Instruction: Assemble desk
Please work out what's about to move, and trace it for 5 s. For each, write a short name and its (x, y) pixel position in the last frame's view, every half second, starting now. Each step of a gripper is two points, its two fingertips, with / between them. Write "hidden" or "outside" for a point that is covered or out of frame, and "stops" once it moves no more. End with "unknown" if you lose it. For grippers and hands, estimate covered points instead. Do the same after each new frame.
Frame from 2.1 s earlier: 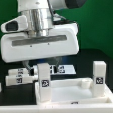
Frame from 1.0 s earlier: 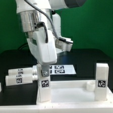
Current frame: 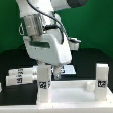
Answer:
gripper: (45, 74)/(56, 78) (32, 72)/(53, 72) (38, 72)/(46, 73) (42, 72)/(41, 74) (46, 73)/(41, 75) (46, 71)/(50, 78) (36, 72)/(56, 75) (42, 73)/(50, 75) (46, 73)/(47, 76) (48, 73)/(46, 76) (49, 72)/(44, 77)

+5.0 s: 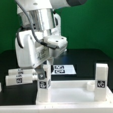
white square desk leg: (44, 84) (44, 84) (44, 84) (44, 84) (44, 84) (44, 84) (44, 84) (44, 84) (44, 84) (46, 83) (58, 79)
white square desk leg: (101, 82) (101, 82) (101, 82) (101, 82) (101, 82) (101, 82) (101, 82) (101, 82) (101, 82) (100, 80) (93, 68)
white desk top: (73, 95) (73, 95) (73, 95) (73, 95) (73, 95) (73, 95) (73, 95) (73, 95) (73, 94) (71, 92) (66, 86)
gripper: (49, 72)/(44, 77) (61, 58)/(55, 64) (64, 58)/(61, 64) (70, 57)/(68, 64) (67, 63)/(68, 69) (69, 65)/(71, 72) (66, 74)/(68, 81) (67, 81)/(69, 89) (67, 84)/(68, 87) (66, 83)/(66, 84) (50, 79)/(51, 80)

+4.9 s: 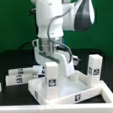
white square desk leg: (52, 81) (84, 72) (96, 58) (106, 56) (92, 56) (78, 58) hidden (89, 70) (90, 72) hidden hidden
white square desk leg: (94, 72) (90, 53) (79, 48) (70, 52) hidden (32, 57) (40, 67) (43, 70) (45, 72) (45, 72) (46, 72)
white desk top: (66, 87) (68, 81) (73, 72) (79, 73) (62, 75) (55, 78) (69, 88) (69, 90) (70, 93) (72, 93) (72, 92)
gripper: (52, 80)/(53, 80) (49, 74)/(50, 74) (49, 70)/(50, 70) (59, 76)/(60, 75) (55, 80)/(56, 80) (56, 85)/(56, 84) (72, 95)/(71, 94) (70, 97)/(70, 96) (72, 103)/(72, 102) (75, 103)/(74, 102) (74, 102)/(74, 101)

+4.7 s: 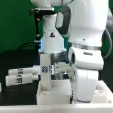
gripper: (74, 103)/(74, 102) (75, 100)/(75, 99) (75, 101)/(75, 100) (74, 103)/(73, 96) (59, 89)/(64, 81) (40, 78)/(54, 71) (23, 73)/(44, 69) (7, 67)/(30, 68) (7, 68)/(28, 71) (6, 68)/(17, 72) (6, 71)/(13, 75)

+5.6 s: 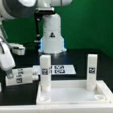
white square desk leg: (21, 79) (21, 79) (21, 79) (21, 79) (21, 79) (21, 79) (21, 79) (22, 80) (22, 80) (19, 75) (15, 71)
gripper: (6, 73)/(10, 77) (14, 63)/(18, 67) (10, 68)/(12, 73) (10, 69)/(12, 76) (7, 73)/(8, 80) (8, 73)/(9, 80) (10, 74)/(12, 82) (11, 77)/(12, 85) (11, 79)/(12, 82) (4, 65)/(5, 67) (1, 61)/(2, 63)

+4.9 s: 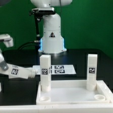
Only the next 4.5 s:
white square desk leg: (17, 71) (9, 69) (36, 58) (60, 62) (85, 65) (101, 68) (102, 71) (103, 74) (101, 76) (103, 78)
gripper: (4, 66)/(5, 68) outside (21, 47)/(27, 46) (44, 53)/(52, 51) (90, 57)/(101, 57) (92, 47)/(104, 47) (93, 49)/(104, 49) (100, 61)/(111, 62) (94, 62)/(106, 63) (100, 64)/(111, 65)

